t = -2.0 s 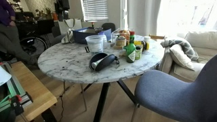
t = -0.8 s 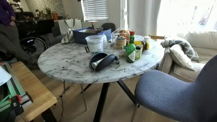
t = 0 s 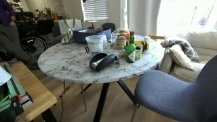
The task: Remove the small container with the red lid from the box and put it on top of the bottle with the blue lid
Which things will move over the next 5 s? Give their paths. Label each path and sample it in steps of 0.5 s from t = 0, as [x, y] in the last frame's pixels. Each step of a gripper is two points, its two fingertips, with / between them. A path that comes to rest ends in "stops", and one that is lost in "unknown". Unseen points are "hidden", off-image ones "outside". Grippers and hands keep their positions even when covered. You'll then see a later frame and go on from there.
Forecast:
small container with red lid: hidden hidden hidden hidden hidden hidden hidden hidden hidden [89, 31] [85, 25]
gripper: [88, 0]/[85, 2] [86, 13]/[84, 12] [85, 15]/[83, 13] [84, 30]/[83, 28] [85, 30]/[84, 28] [89, 33]/[88, 31] [92, 34]/[90, 32] [94, 35]/[92, 33] [95, 36]/[94, 35] [92, 32]/[91, 31] [86, 24]/[85, 24]

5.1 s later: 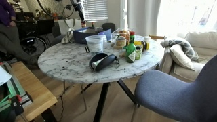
small container with red lid: [84, 24] [83, 23] [78, 20] [81, 18] [84, 10] [86, 8] [87, 9] [90, 11] [94, 16] [96, 21] [99, 24]
gripper: [85, 24]/[84, 23] [85, 22]/[85, 22] [78, 18]/[80, 18] [81, 17]/[82, 17] [84, 6]/[88, 6] [84, 7]/[87, 7] [84, 7]/[87, 7] [91, 11]/[94, 10] [93, 15]/[96, 14] [95, 20]/[98, 19] [98, 23]/[101, 22]

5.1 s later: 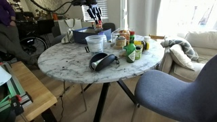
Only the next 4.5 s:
small container with red lid: [99, 24] [100, 26] [101, 26] [102, 27] [103, 28] stops
gripper: [98, 24]/[101, 23] [98, 25]/[101, 24] [99, 26]/[103, 24] [100, 26]/[104, 24] [102, 27]/[105, 25] [102, 28]/[105, 26] [101, 28]/[104, 26] [101, 28]/[104, 26] [100, 27]/[105, 25] [96, 22]/[103, 20]

